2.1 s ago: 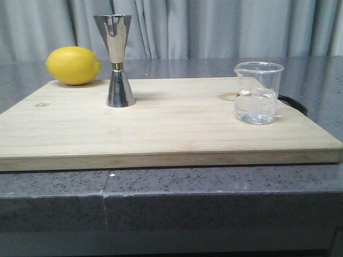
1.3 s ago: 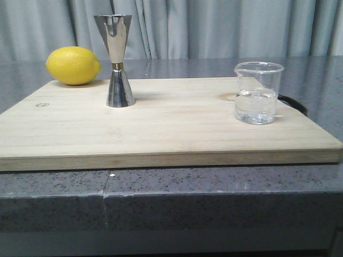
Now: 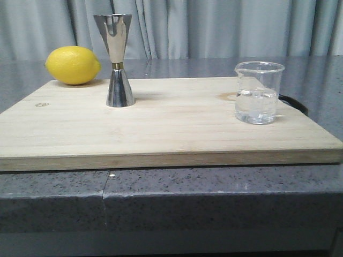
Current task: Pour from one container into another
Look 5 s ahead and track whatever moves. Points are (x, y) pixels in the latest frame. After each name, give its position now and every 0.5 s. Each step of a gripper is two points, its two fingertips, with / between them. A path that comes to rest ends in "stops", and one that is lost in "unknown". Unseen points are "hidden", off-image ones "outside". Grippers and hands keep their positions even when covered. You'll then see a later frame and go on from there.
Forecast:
steel double-cone jigger: (115, 60) (115, 60) (115, 60) (115, 60) (115, 60) (115, 60) (115, 60) (115, 60) (114, 52) (112, 15) (105, 0)
robot's left gripper: outside outside outside (6, 43)/(39, 43) (81, 64)/(112, 68) (104, 66)/(135, 68) (113, 64)/(140, 65) (119, 61)/(134, 61) (129, 59)/(139, 60) outside outside
robot's right gripper: outside outside outside outside outside outside outside outside outside (342, 45)/outside (289, 79)/(318, 75)

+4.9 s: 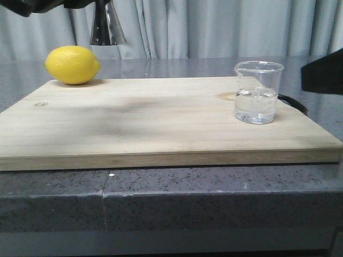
steel double-cone jigger: (106, 0) (104, 0) (103, 0) (102, 1) (102, 3) (101, 4) (101, 4) (101, 4) (101, 5) (107, 10) (122, 18)
small clear glass beaker: (258, 93) (251, 90) (246, 90) (244, 90) (244, 90) (244, 90) (244, 90) (245, 90) (250, 83) (249, 60) hidden
robot's left gripper: outside outside outside outside outside outside outside outside outside (123, 2)/(134, 1) (137, 8)/(149, 7)
robot's right gripper: (304, 78)/(334, 74) (242, 86)/(270, 77) (224, 92)/(259, 80) (222, 96)/(257, 84) (217, 97)/(250, 86) (218, 94)/(252, 83) (218, 93)/(253, 82) (221, 92)/(255, 82) (226, 91)/(251, 83) (221, 35)/(248, 29) outside

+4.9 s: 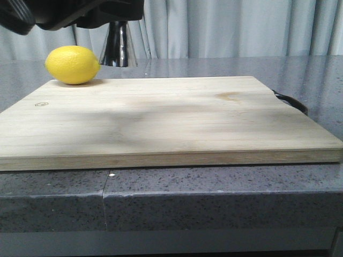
steel double-cone jigger: (119, 17) (133, 23) stops
robot's left gripper: (134, 7)/(145, 5) (147, 11)/(159, 9) stops
robot's right gripper: outside outside outside outside outside outside outside outside outside outside (241, 14)/(265, 9)

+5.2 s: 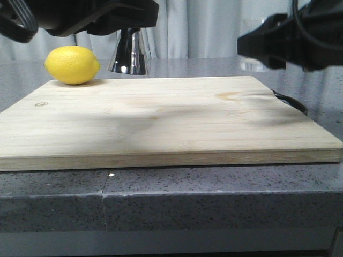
steel double-cone jigger: (131, 24) (131, 24) (131, 24) (131, 23) (131, 23) (126, 17) (111, 18) (98, 39) (97, 56) (95, 63) (94, 63)
small clear glass beaker: (259, 46) (244, 70) (238, 76) (237, 77) (236, 79) stops
robot's left gripper: (147, 12)/(159, 11) (147, 12)/(159, 11) (147, 13)/(159, 12) (147, 13)/(159, 12) (147, 13)/(159, 12) (147, 9)/(159, 7) (115, 0)/outside (111, 43)/(121, 42) (110, 64)/(120, 64) (104, 65)/(114, 65) (101, 66)/(117, 67)
robot's right gripper: (243, 43)/(267, 39) (226, 68)/(249, 65) (220, 77)/(242, 72) (217, 81)/(239, 76) (213, 78)/(242, 71) (200, 34)/(233, 28) outside outside stops

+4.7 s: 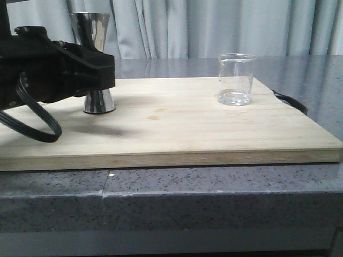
robot's left gripper: (104, 65)/(114, 66) (100, 64)/(118, 64) (94, 57)/(123, 57) (82, 80)/(112, 81) (48, 52)/(78, 51) outside stops

